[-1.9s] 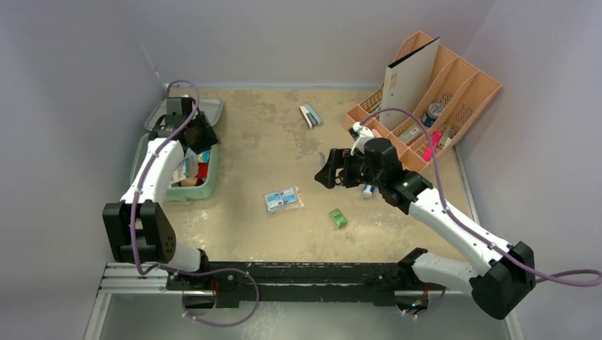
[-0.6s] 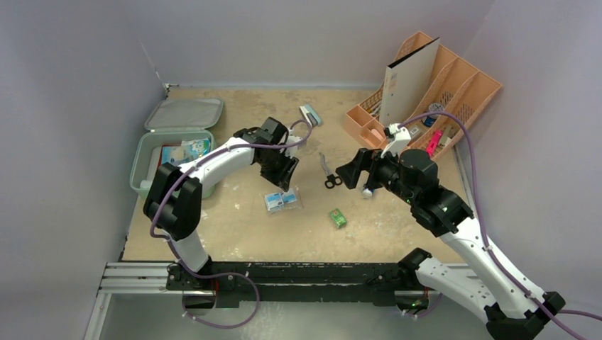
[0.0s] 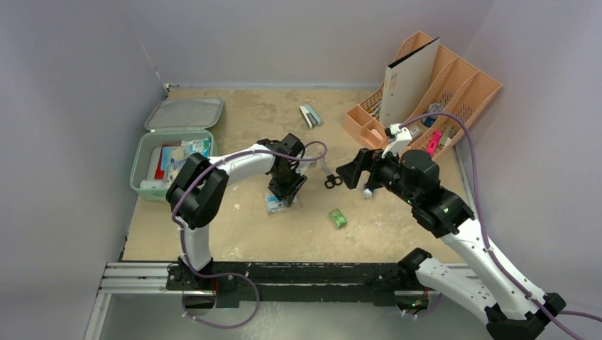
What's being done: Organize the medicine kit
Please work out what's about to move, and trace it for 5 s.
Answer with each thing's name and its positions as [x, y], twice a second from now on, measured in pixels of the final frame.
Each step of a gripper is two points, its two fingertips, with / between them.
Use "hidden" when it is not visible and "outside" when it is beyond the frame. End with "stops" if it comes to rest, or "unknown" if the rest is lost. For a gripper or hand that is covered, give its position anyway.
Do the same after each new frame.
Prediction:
blue and white plastic packet: [281, 201] [280, 200] [278, 197] [266, 179] [226, 157] [214, 161] [202, 164] [197, 165] stops
robot's left gripper: [283, 200]/[290, 205] [283, 199]/[288, 203] [284, 196]/[285, 197] [271, 170]/[272, 171] [218, 145]/[220, 145] [185, 147]/[187, 147] [196, 156]/[197, 156] [197, 159]/[201, 157] [201, 159]/[206, 156] [203, 160]/[208, 158] [200, 145]/[219, 135]
robot's right gripper: [338, 168]/[362, 163] [339, 170]/[363, 166] [337, 173]/[362, 168] [333, 174]/[357, 170] [331, 176]/[354, 172] [331, 176]/[354, 172] [330, 177]/[353, 172] [329, 176]/[352, 172] [329, 176]/[352, 171] [329, 176]/[353, 171] [329, 187]/[351, 185]

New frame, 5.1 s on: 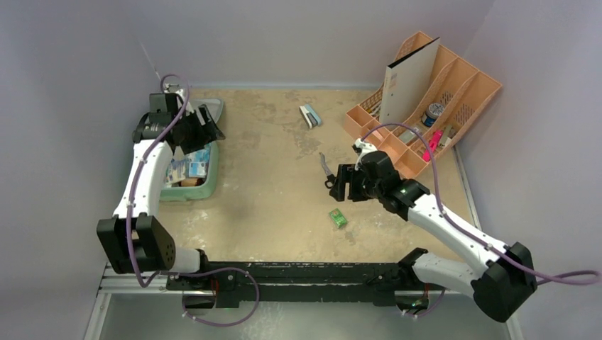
white bottle with blue label: hidden [369, 191] [369, 191] [368, 190] [343, 166] [300, 169] [265, 171] [261, 170] [250, 157] [220, 151] hidden
robot's left gripper: [206, 145]/[224, 136] [230, 169]/[248, 166] [230, 169]/[248, 167] [228, 169]/[246, 168] [235, 166]/[251, 162] [257, 162]/[264, 155] [260, 162]/[265, 156] [262, 160]/[265, 157] [254, 147]/[257, 145] [221, 140]/[227, 140] [175, 118]/[182, 119]
robot's right gripper: [331, 192]/[349, 190] [350, 185]/[360, 187] [361, 186]/[374, 189] [363, 186]/[371, 187] [340, 173]/[346, 174] [280, 181]/[285, 181] [263, 176]/[268, 175] [260, 176]/[265, 175] [254, 181]/[268, 177] [269, 191]/[286, 182] [298, 191]/[317, 178]

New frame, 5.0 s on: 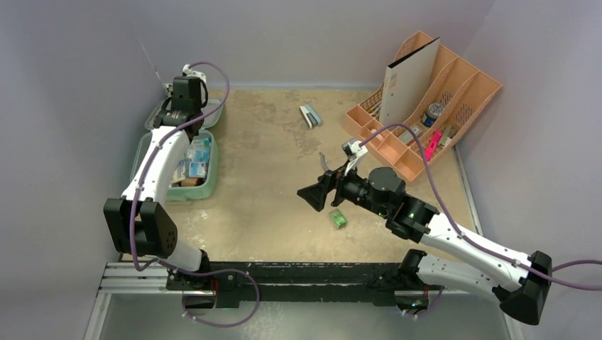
white bottle with blue label: hidden [147, 137] hidden hidden hidden hidden hidden [151, 158] stops
robot's left gripper: [175, 118]/[182, 120] [148, 121]/[154, 122] [157, 144]/[163, 146] [148, 151]/[154, 152] [149, 151]/[160, 152] [155, 141]/[167, 138] [189, 131]/[204, 125] [228, 160]/[241, 158] [233, 175]/[245, 174] stops
robot's right gripper: [298, 191]/[317, 178] [305, 187]/[325, 174] [307, 185]/[328, 172] [309, 182]/[331, 170] [309, 181]/[332, 169] [308, 183]/[332, 172] [311, 193]/[337, 184] [329, 194]/[352, 189] [329, 213]/[349, 208] [327, 224]/[344, 218] [329, 222]/[338, 218]

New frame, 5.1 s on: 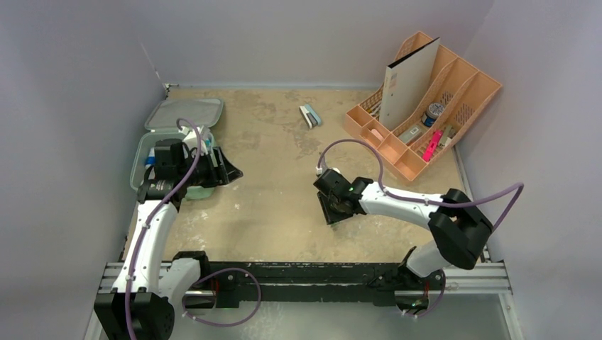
small green box: hidden hidden [300, 197] [286, 190] [283, 190] [278, 189] [277, 188] [277, 178] [251, 148] [207, 131] [171, 140]
robot's left gripper: [228, 175]/[242, 173] [233, 176]/[244, 173] [251, 180]/[258, 174] [264, 181]/[270, 174] [274, 182]/[281, 177] [276, 185]/[281, 180] [280, 185]/[282, 184] [277, 175]/[280, 173] [249, 145]/[252, 143] [202, 128]/[205, 125] [161, 139]/[162, 135]
robot's right gripper: [328, 220]/[337, 217] [323, 216]/[331, 213] [295, 201]/[301, 196] [284, 197]/[290, 190] [283, 199]/[289, 193] [279, 196]/[285, 189] [276, 194]/[284, 186] [276, 199]/[295, 182] [286, 203]/[305, 188] stops

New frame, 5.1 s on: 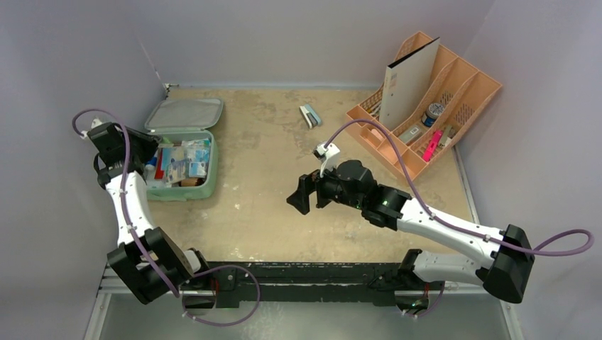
small green box: [165, 142] [154, 152] hidden hidden hidden hidden hidden hidden hidden hidden hidden
robot's left gripper: [158, 141]/[160, 137] [150, 154]/[151, 150] [140, 155]/[142, 152] [136, 158]/[138, 155] [136, 164]/[139, 161] [140, 166]/[144, 163] [139, 172]/[144, 169] [137, 174]/[144, 170] [139, 174]/[146, 170] [141, 167]/[149, 164] [143, 164]/[149, 161]

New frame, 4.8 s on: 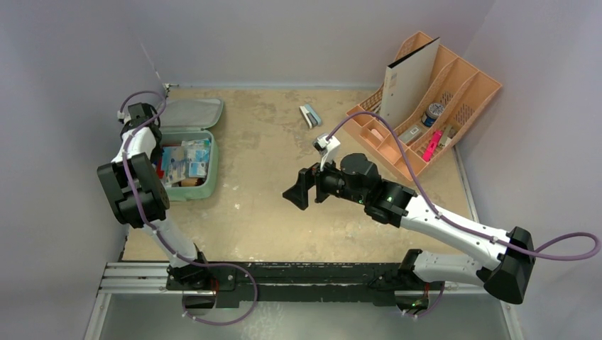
black-handled scissors: hidden hidden hidden hidden [329, 172] [329, 172] [329, 172] [325, 173] [314, 179] [304, 186] [302, 187]
robot's left gripper: [143, 165]/[149, 162] [143, 165]/[148, 163] [146, 161]/[152, 159] [153, 152]/[160, 149] [175, 125]/[191, 119] [212, 143]/[227, 138] [220, 169]/[235, 165] [220, 168]/[235, 164] [218, 168]/[233, 163] [230, 175]/[241, 168] [239, 175]/[249, 168]
robot's right gripper: [283, 193]/[303, 178] [287, 194]/[307, 179] [288, 194]/[308, 179] [289, 192]/[311, 179] [303, 171]/[324, 164] [327, 173]/[337, 171] [330, 181]/[337, 179] [331, 181]/[333, 180] [314, 191]/[316, 190] [301, 201]/[301, 201] [302, 186]/[311, 182]

